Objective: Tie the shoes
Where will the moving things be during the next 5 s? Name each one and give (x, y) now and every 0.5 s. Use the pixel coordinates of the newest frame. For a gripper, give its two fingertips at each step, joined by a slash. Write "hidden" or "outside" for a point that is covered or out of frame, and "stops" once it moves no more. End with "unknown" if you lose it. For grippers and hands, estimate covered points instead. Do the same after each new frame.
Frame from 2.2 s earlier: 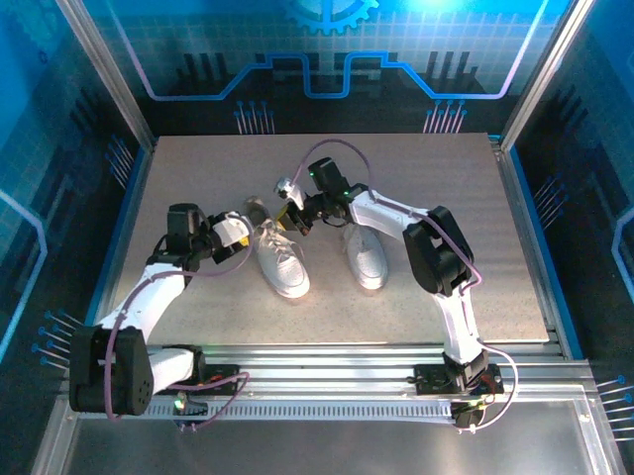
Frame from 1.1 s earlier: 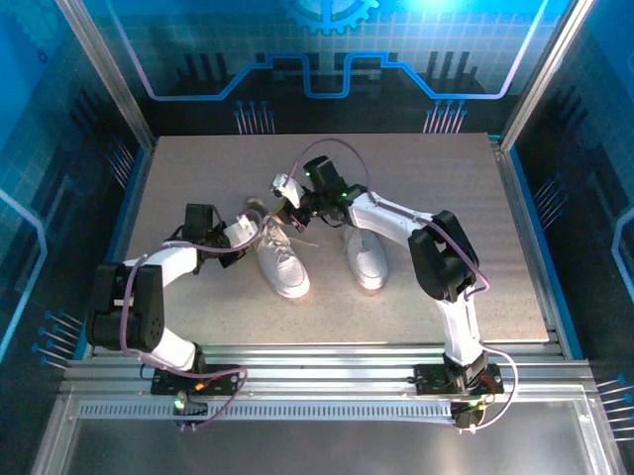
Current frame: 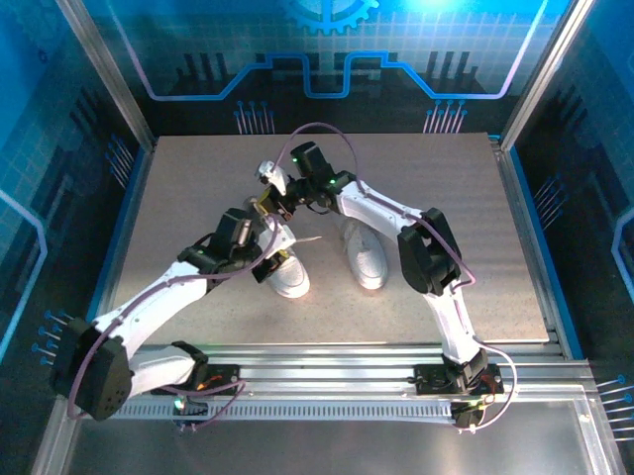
robot's left gripper: (284, 255)/(284, 255) (303, 254)/(303, 254) (290, 238)/(311, 265) (223, 216)/(260, 229) (214, 224)/(234, 218) (230, 208)/(248, 205) (240, 203)/(253, 219) (246, 205)/(254, 226) (256, 218)/(259, 233) (252, 221)/(252, 221) (243, 230)/(243, 230)
robot's right gripper: (259, 205)/(259, 205) (254, 212)/(254, 212) (248, 212)/(248, 212) (249, 216)/(249, 214) (254, 218)/(258, 203) (298, 239)/(305, 226) (297, 249)/(303, 236) (287, 246)/(292, 232) (284, 247)/(286, 240) (284, 244)/(284, 244) (287, 240)/(287, 240)

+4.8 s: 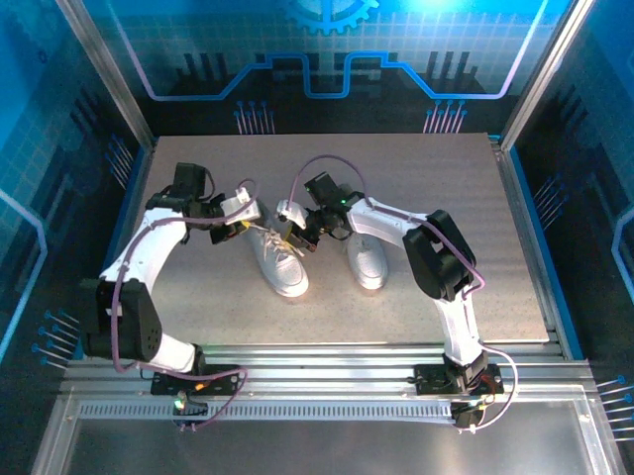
robot's left gripper: (246, 224)/(246, 224) (229, 222)/(229, 222) (215, 218)/(215, 218) (234, 213)/(243, 234) (259, 219)/(260, 228) (254, 229)/(254, 229) (246, 237)/(246, 237) (243, 228)/(252, 239) (230, 218)/(240, 234) (240, 225)/(247, 242) (246, 228)/(247, 233)
robot's right gripper: (287, 241)/(287, 241) (288, 239)/(288, 239) (288, 235)/(288, 235) (287, 235)/(288, 233) (286, 241)/(289, 232) (281, 226)/(286, 217) (284, 229)/(290, 221) (302, 243)/(308, 235) (296, 257)/(302, 248) (295, 261)/(300, 251) (297, 255)/(297, 255)

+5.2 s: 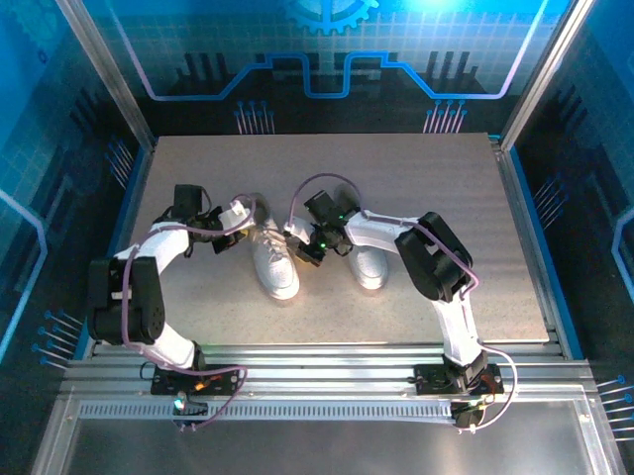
robot's left gripper: (246, 230)/(246, 230) (228, 225)/(228, 226) (218, 224)/(218, 225) (215, 226)/(216, 226) (223, 221)/(233, 230) (250, 241)/(259, 251) (258, 239)/(258, 240) (254, 250)/(255, 250) (251, 260)/(252, 260) stops
robot's right gripper: (299, 255)/(299, 255) (302, 234)/(302, 234) (303, 224)/(303, 224) (305, 228)/(305, 226) (288, 216)/(295, 206) (261, 225)/(267, 215) (261, 225)/(265, 217) (262, 225)/(265, 218) (262, 224)/(265, 219) (264, 224)/(267, 218) (276, 215)/(281, 208)

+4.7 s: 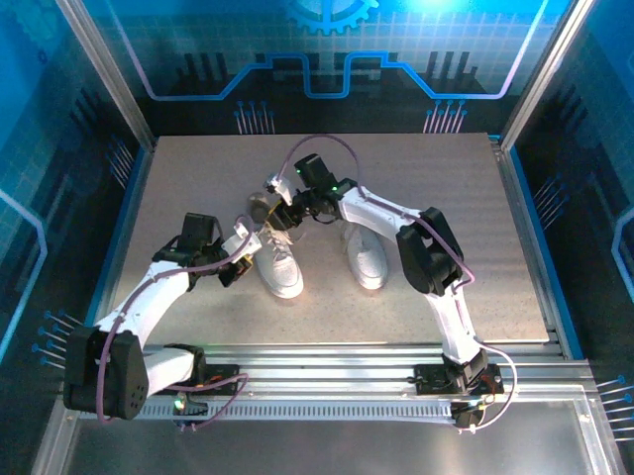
robot's left gripper: (249, 263)/(250, 263) (242, 258)/(243, 258) (237, 259)/(237, 260) (233, 263)/(233, 263) (227, 256)/(236, 266) (229, 251)/(238, 261) (224, 234)/(235, 245) (222, 227)/(233, 243) (238, 232)/(245, 252) stops
robot's right gripper: (267, 222)/(271, 215) (278, 215)/(282, 207) (290, 232)/(295, 224) (296, 232)/(301, 225) (294, 230)/(301, 227) (288, 234)/(295, 235) (286, 239)/(294, 240) (288, 238)/(288, 238) stops

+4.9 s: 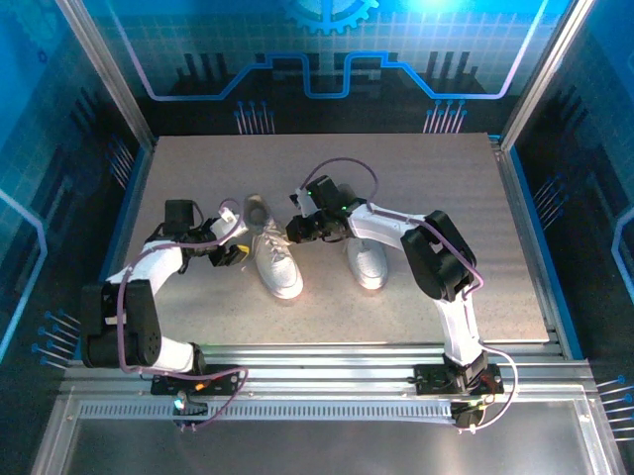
robot's left gripper: (237, 231)/(247, 249) (247, 231)/(256, 247) (252, 235)/(252, 236) (245, 235)/(245, 236) (239, 225)/(240, 225) (240, 236)/(240, 236) (236, 239)/(236, 239) (226, 221)/(237, 232) (245, 219)/(254, 231) (251, 222)/(251, 222) (248, 219)/(248, 219)
robot's right gripper: (288, 236)/(288, 236) (289, 236)/(289, 236) (292, 229)/(292, 229) (295, 212)/(295, 212) (304, 206)/(304, 206) (315, 210)/(315, 210) (317, 213)/(317, 213) (313, 209)/(327, 200) (287, 216)/(298, 204) (267, 227)/(275, 214) (254, 228)/(260, 216)

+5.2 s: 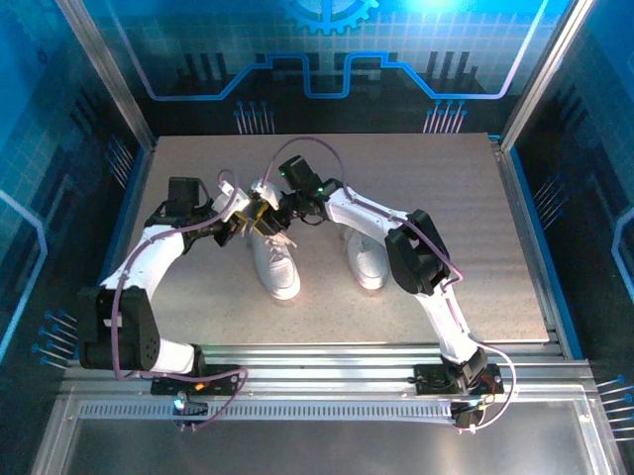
robot's left gripper: (245, 220)/(245, 221) (238, 233)/(238, 233) (232, 247)/(232, 247) (230, 257)/(232, 258) (224, 239)/(236, 250) (230, 212)/(239, 222) (229, 215)/(240, 226) (201, 203)/(223, 213) (180, 217)/(214, 217) (189, 232)/(220, 227) (214, 226)/(245, 228)
robot's right gripper: (255, 228)/(258, 219) (257, 225)/(258, 222) (260, 225)/(261, 222) (261, 227)/(264, 220) (286, 211)/(291, 200) (290, 234)/(295, 223) (295, 228)/(295, 228) (314, 213)/(321, 205) (381, 210)/(406, 199) (423, 239)/(458, 236) (415, 225)/(449, 220)

